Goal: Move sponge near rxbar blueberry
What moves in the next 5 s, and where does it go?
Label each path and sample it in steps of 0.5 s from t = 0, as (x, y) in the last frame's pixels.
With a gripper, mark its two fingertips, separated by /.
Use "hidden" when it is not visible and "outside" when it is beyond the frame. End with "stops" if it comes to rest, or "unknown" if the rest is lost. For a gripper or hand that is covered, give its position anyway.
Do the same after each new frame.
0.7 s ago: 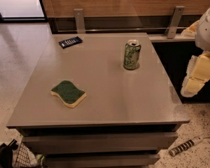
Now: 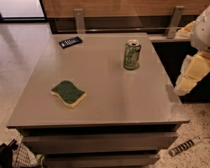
green and yellow sponge: (69, 94) (69, 94) (69, 94) (69, 94) (69, 94) (69, 94) (69, 94) (69, 94) (67, 95) (65, 97) (64, 97)
white robot gripper: (176, 34)/(178, 93) (159, 41)/(157, 96) (142, 46)/(138, 99) (128, 50)/(124, 102) (122, 53)/(117, 104) (113, 57)/(107, 105) (98, 65)/(93, 107) (86, 70)/(82, 112) (75, 78)/(71, 116) (67, 84)/(64, 116) (66, 84)/(63, 113)

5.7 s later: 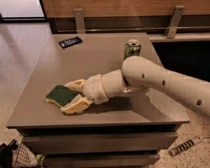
green and yellow sponge: (63, 98) (67, 89) (76, 67) (79, 50) (79, 37) (82, 33) (84, 31) (84, 29) (82, 28) (80, 28) (78, 30)
white robot gripper: (65, 85)/(62, 110) (69, 77)/(66, 100) (79, 58)/(75, 75) (81, 43)/(78, 56) (82, 31)/(77, 43) (84, 29)/(79, 37) (86, 28)/(80, 36) (86, 27)/(79, 35) (84, 26)/(78, 34) (82, 26)/(76, 34) (81, 27)/(75, 35)

